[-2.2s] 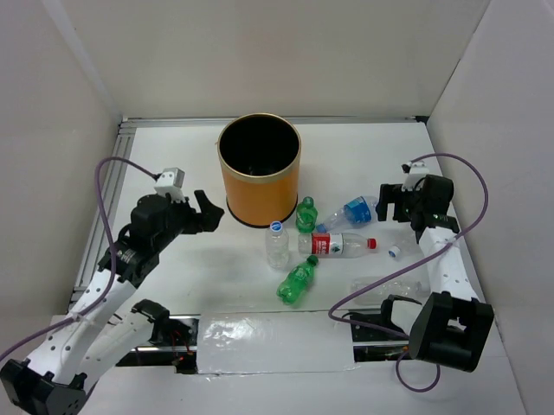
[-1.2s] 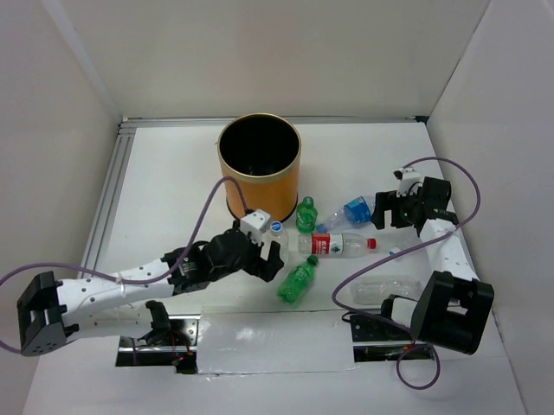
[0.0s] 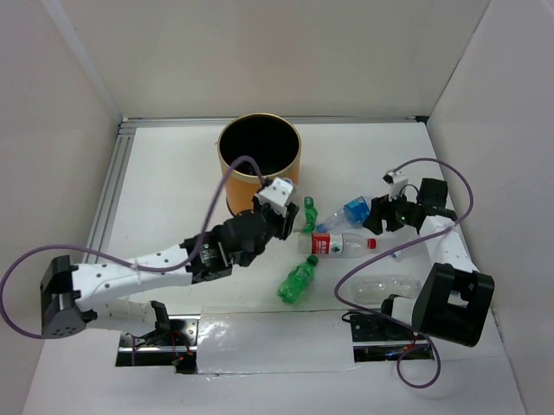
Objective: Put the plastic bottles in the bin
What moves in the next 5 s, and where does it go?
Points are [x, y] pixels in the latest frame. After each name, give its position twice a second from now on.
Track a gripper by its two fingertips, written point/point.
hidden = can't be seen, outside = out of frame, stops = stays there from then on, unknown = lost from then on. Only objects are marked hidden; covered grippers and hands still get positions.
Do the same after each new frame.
clear bottle with blue cap: [291, 206] [255, 127] hidden hidden [261, 171] [261, 171] [263, 169] hidden hidden [255, 168] [255, 168]
green plastic bottle: [306, 215] [306, 215] [306, 215] [310, 202] [308, 180] [267, 145] [248, 167] hidden hidden [240, 167] [240, 167]
green plastic bottle: [297, 280] [297, 280] [297, 280] [299, 281] [303, 281] [309, 270] [297, 206] [248, 136] [258, 155] [273, 165] [273, 165]
red-label bottle with red cap: [336, 245] [336, 245] [336, 245] [336, 247] [337, 249] [336, 246] [336, 246] [336, 246] [335, 245] [333, 215] [312, 142]
robot's left gripper: [285, 200]/[298, 207] [232, 95]/[249, 97] [221, 124]/[256, 129] [262, 238]/[285, 261] [286, 271]/[304, 295] [290, 276]/[303, 292] [286, 216]/[304, 232] [229, 133]/[252, 137] [217, 142]/[252, 150] [245, 238]/[268, 256] [259, 253]/[279, 272]
robot's right gripper: [363, 224]/[380, 216] [332, 226]/[342, 206] [307, 226]/[315, 201] [298, 212]/[303, 202] [312, 171]/[317, 157] [259, 148]/[267, 120] [364, 126]/[375, 117] [330, 249]/[332, 219] [320, 258]/[319, 230] [325, 254]/[325, 236] [299, 136]/[304, 113]

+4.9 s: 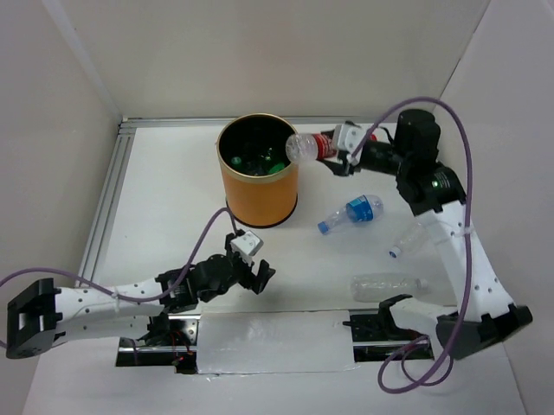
red-label bottle with red cap: [329, 144] [258, 138] [261, 168] [251, 168] [248, 168] hidden hidden hidden [248, 169] [243, 167] [234, 164]
blue-label bottle: [353, 214] [353, 214] [354, 213] [357, 211] [356, 209] [317, 103] [266, 135] hidden [255, 156] [252, 156] [244, 153]
clear bottle with blue-white cap: [415, 234] [415, 234] hidden [415, 234] [415, 234] [415, 234] [415, 234] [400, 207] [370, 151] [288, 133] [258, 112]
orange bin: [260, 170] [259, 171] [259, 171] [259, 171] [259, 171] [259, 171] [259, 171] [259, 171] [259, 171] [254, 170] [247, 168]
robot's left gripper: [254, 251]/[275, 270] [290, 240]/[310, 262] [325, 210]/[344, 232] [328, 208]/[342, 227] [335, 218]/[335, 219] [300, 122]/[301, 123] [229, 149]/[256, 155] [296, 186]/[319, 211] [311, 243]/[325, 271] [319, 259]/[330, 287] [323, 263]/[334, 291]
robot's right gripper: [313, 156]/[319, 133] [245, 152]/[245, 124] [310, 128]/[324, 94] [381, 173]/[404, 151] [393, 180]/[414, 175] [407, 178]/[436, 183] [410, 200]/[437, 211] [408, 229]/[427, 238] [374, 154]/[385, 154] [272, 139]/[273, 128] [247, 117]/[248, 104]

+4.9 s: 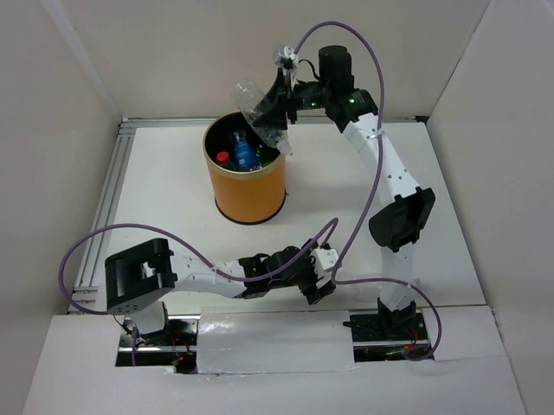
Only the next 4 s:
blue-label bottle: [244, 153] [251, 154] [264, 155] stops
clear bottle with blue-white cap: [262, 117] [250, 123] [241, 147] [240, 151] [240, 151] [240, 151] [240, 151] [241, 154] hidden
clear bottle with white cap: [389, 287] [389, 287] [389, 287] [389, 287] [389, 283] [365, 265] [319, 162] [251, 113] [246, 130]
robot's left gripper: [322, 263]/[334, 290] [328, 262]/[340, 289] [351, 264]/[359, 293] [373, 269]/[379, 299] [381, 279]/[383, 290] [342, 271]/[344, 281] [301, 177]/[310, 186] [232, 128]/[244, 131] [222, 145]/[253, 152]
robot's right gripper: [251, 124]/[252, 111] [235, 134]/[237, 112] [343, 103]/[355, 90] [378, 165]/[390, 154] [397, 195]/[410, 188] [396, 195]/[408, 187] [387, 204]/[399, 194] [369, 227]/[384, 211] [375, 218]/[394, 205]

